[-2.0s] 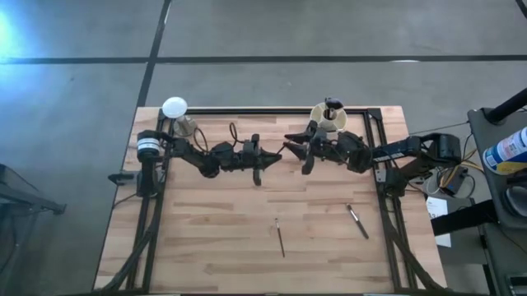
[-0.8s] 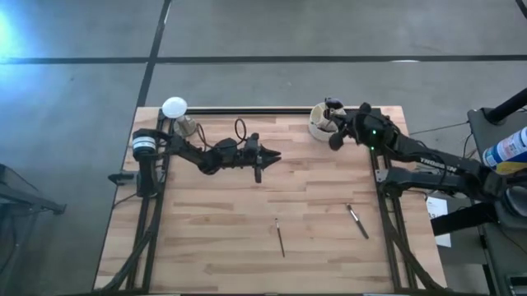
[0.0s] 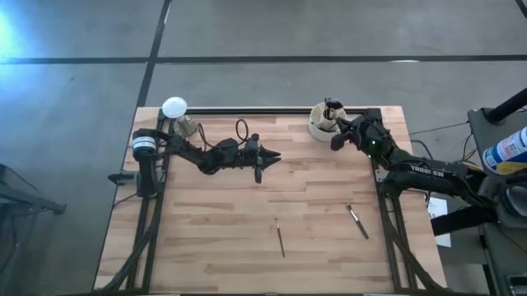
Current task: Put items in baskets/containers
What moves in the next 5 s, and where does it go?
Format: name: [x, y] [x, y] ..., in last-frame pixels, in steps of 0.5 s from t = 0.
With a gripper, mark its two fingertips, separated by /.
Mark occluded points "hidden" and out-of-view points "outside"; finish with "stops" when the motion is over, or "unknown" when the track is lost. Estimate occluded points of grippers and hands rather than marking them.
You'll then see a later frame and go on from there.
robot's right gripper: [337, 119]/[337, 119] [336, 120]/[337, 120] [335, 122]/[340, 119] [345, 122]/[349, 120] [347, 125]/[347, 125] [342, 127]/[342, 127] [348, 123]/[349, 123] [340, 128]/[347, 125] [339, 127]/[340, 126] [341, 123]/[341, 123] [336, 126]/[338, 125]

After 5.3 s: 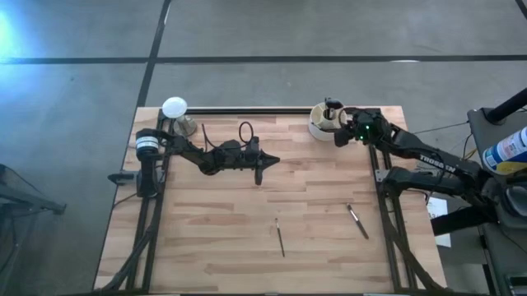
thick black and silver brush: [357, 221] [357, 221] [357, 221] [357, 221] [357, 222] [356, 223] hidden [310, 172] [316, 127] [325, 120] [324, 122]
robot's right gripper: [341, 125]/[346, 123] [343, 140]/[343, 140] [344, 177]/[344, 177] [353, 208]/[358, 206] [351, 211]/[358, 208] [350, 213]/[352, 213] [329, 198]/[329, 197] [301, 168]/[301, 167] [316, 116]/[317, 116] [324, 113]/[325, 113] [319, 117]/[321, 116]

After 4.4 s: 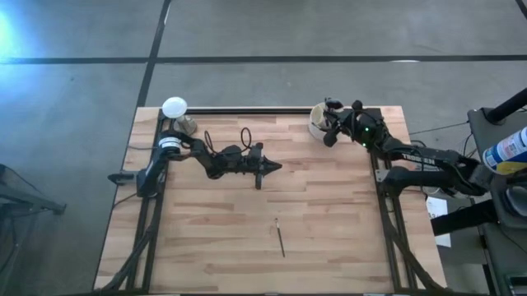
thin silver-tipped brush: [280, 238] [280, 238] [280, 238] [280, 238] [280, 238] [280, 238] [280, 238] [280, 238] [276, 236] [266, 231] [265, 230]
robot's left gripper: [282, 166]/[282, 166] [282, 166]/[282, 166] [282, 167]/[282, 167] [282, 166]/[282, 166] [277, 178]/[277, 178] [265, 199]/[267, 201] [269, 212]/[274, 215] [275, 220]/[281, 223] [273, 220]/[279, 222] [273, 220]/[274, 221] [271, 217]/[274, 219]
robot's right gripper: [324, 112]/[325, 112] [320, 118]/[321, 117] [320, 118]/[324, 114] [327, 129]/[328, 128] [328, 147]/[328, 147] [327, 155]/[327, 155] [326, 162]/[326, 162] stops

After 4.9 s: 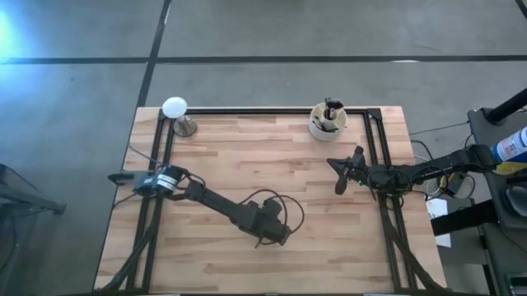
thin silver-tipped brush: [266, 231] [260, 226] [255, 221] [250, 215] [253, 217] [253, 217] [254, 217] [255, 219] [261, 211] [273, 202] [285, 189]
robot's left gripper: [271, 218]/[274, 219] [270, 216]/[271, 216] [264, 204]/[264, 204] [256, 201]/[256, 201] [256, 208]/[260, 210] [243, 225]/[248, 228] [241, 226]/[245, 229] [244, 232]/[244, 232] [251, 222]/[251, 222] [266, 213]/[266, 213] [282, 196]/[282, 197]
robot's right gripper: [327, 160]/[327, 160] [327, 160]/[327, 160] [327, 160]/[327, 160] [326, 161]/[326, 161] [326, 161]/[326, 161] [326, 161]/[326, 161] [326, 161]/[326, 161] [326, 161]/[326, 161] [325, 163]/[325, 163] [322, 171]/[322, 171] [323, 174]/[323, 169]

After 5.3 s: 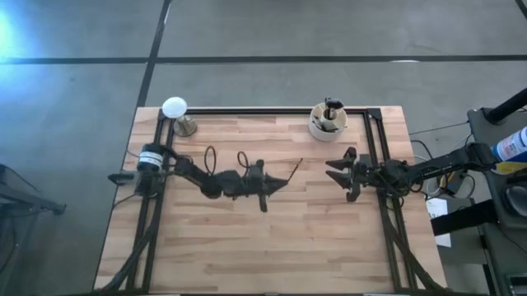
thin silver-tipped brush: [291, 177] [295, 168] [295, 166] [295, 166] [310, 146] [328, 120] [329, 109] hidden hidden [329, 109] [329, 109]
robot's left gripper: [287, 183]/[287, 183] [291, 173]/[291, 173] [291, 170]/[291, 170] [291, 170]/[291, 170] [288, 164]/[288, 166] [282, 164]/[282, 167] [282, 164]/[282, 167] [282, 164]/[282, 167] [281, 164]/[282, 166] [275, 158]/[275, 158] [253, 153]/[253, 153]
robot's right gripper: [326, 171]/[326, 163] [320, 161]/[321, 151] [302, 156]/[304, 146] [294, 153]/[295, 148] [301, 146]/[302, 145] [325, 120]/[325, 120] [333, 101]/[333, 100] [325, 100]/[325, 100] [323, 99]/[325, 98] [327, 106]/[327, 106] [312, 136]/[312, 136]

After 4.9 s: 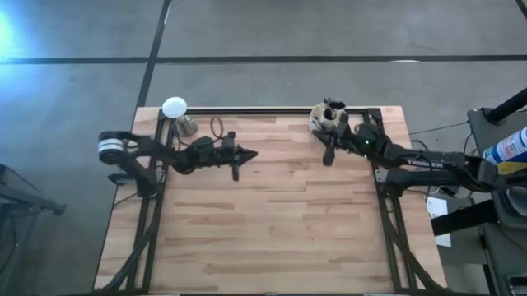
robot's left gripper: [258, 153]/[258, 153] [237, 154]/[237, 154] [225, 153]/[225, 153] [223, 153]/[223, 153] [220, 155]/[220, 155] [214, 157]/[214, 157] [208, 158]/[208, 158] stops
robot's right gripper: [313, 130]/[313, 130] [320, 149]/[320, 149] [333, 152]/[333, 152] [338, 154]/[338, 154] [336, 157]/[336, 157] stops

